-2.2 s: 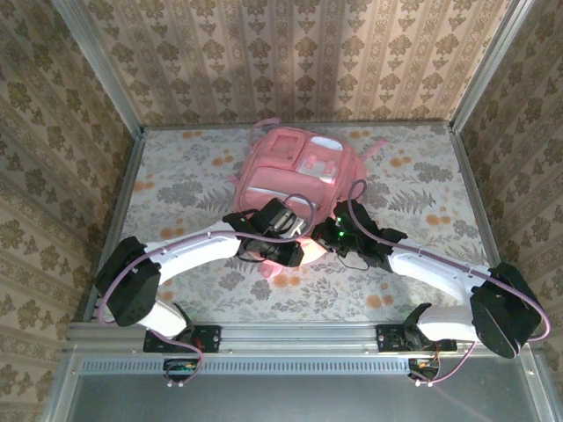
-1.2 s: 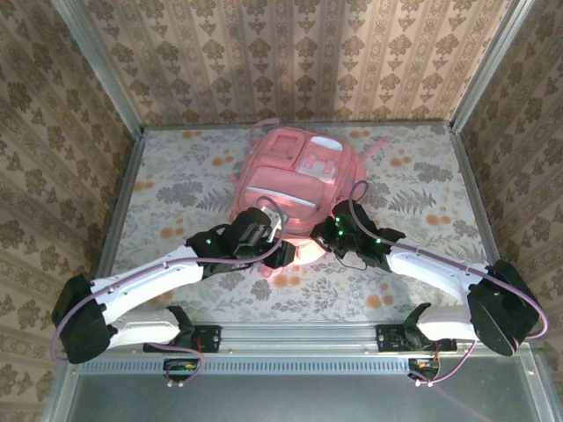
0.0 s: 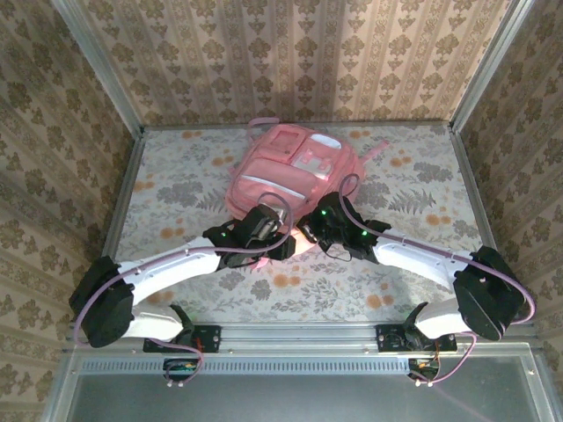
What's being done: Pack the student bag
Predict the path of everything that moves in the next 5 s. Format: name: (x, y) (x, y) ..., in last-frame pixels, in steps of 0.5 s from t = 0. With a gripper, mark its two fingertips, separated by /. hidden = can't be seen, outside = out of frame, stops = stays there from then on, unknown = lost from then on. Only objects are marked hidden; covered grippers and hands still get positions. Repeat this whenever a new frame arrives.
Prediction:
pink backpack: (292, 187) (292, 187) (291, 187) (292, 188) (294, 190) (295, 192) (296, 193) (296, 193) (297, 193) (299, 194) (301, 195)
robot's left gripper: (280, 243)/(292, 245) (282, 245)/(286, 246) (279, 245)/(280, 245) (275, 248)/(275, 248) (279, 254)/(279, 254) (297, 254)/(298, 254) (298, 254)/(298, 254) (299, 254)/(299, 254) (295, 253)/(296, 253) (285, 251)/(285, 251) (271, 255)/(272, 255)
robot's right gripper: (298, 226)/(298, 226) (295, 225)/(295, 225) (296, 225)/(297, 226) (299, 226)/(299, 227) (305, 222)/(317, 230) (318, 238)/(321, 242) (313, 239)/(320, 250) (302, 233)/(307, 240) (308, 236)/(308, 236) (313, 235)/(313, 235) (326, 233)/(326, 234)

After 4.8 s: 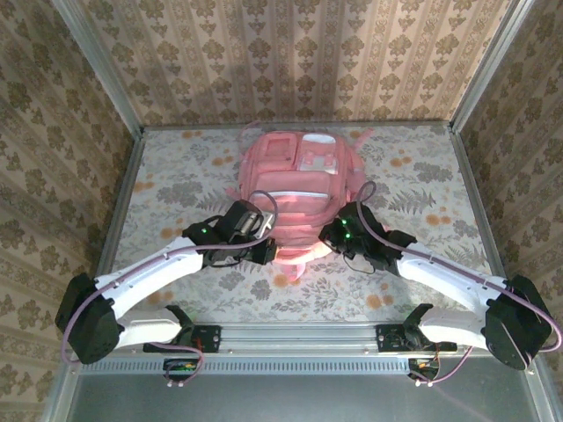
robot's left gripper: (274, 252)/(274, 252) (269, 254)/(270, 254) (274, 255)/(274, 255) (276, 256)/(279, 257) (276, 258)/(280, 260) (277, 256)/(278, 256) (290, 255)/(291, 255) (297, 256)/(298, 256) (298, 254)/(298, 254) (282, 248)/(282, 248) (262, 241)/(262, 241)
robot's right gripper: (322, 234)/(323, 235) (334, 231)/(335, 232) (332, 226)/(343, 231) (331, 227)/(341, 232) (331, 229)/(341, 234) (336, 230)/(346, 236) (329, 246)/(337, 259) (315, 234)/(321, 248) (319, 240)/(320, 241) (327, 235)/(327, 235) (331, 233)/(331, 234)

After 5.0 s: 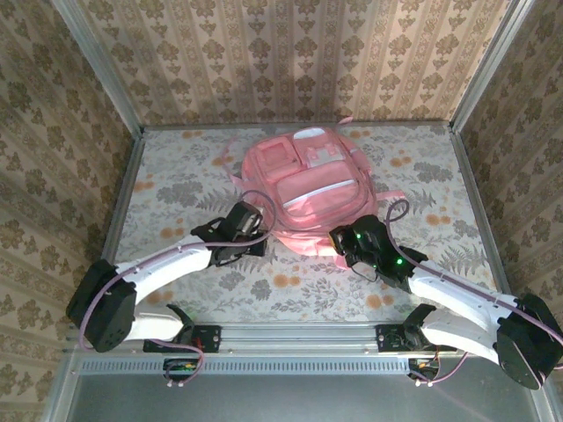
pink backpack: (309, 190) (309, 191) (302, 198) (295, 205) (289, 211) stops
robot's left gripper: (262, 241)/(263, 241) (254, 233)/(254, 233) (225, 225)/(246, 221) (196, 222)/(221, 215) (187, 221)/(218, 212) (194, 212)/(224, 207) (183, 210)/(215, 207) (165, 197)/(200, 196) (151, 219)/(181, 211) (169, 202)/(199, 200) (167, 202)/(198, 200)
robot's right gripper: (331, 233)/(331, 234) (328, 237)/(328, 237) (316, 243)/(317, 244) (291, 253)/(293, 254) (282, 275)/(288, 274) (269, 288)/(284, 284) (251, 275)/(264, 271) (276, 258)/(295, 241) (368, 175)/(404, 174) (387, 196)/(418, 200) (378, 191)/(408, 191)

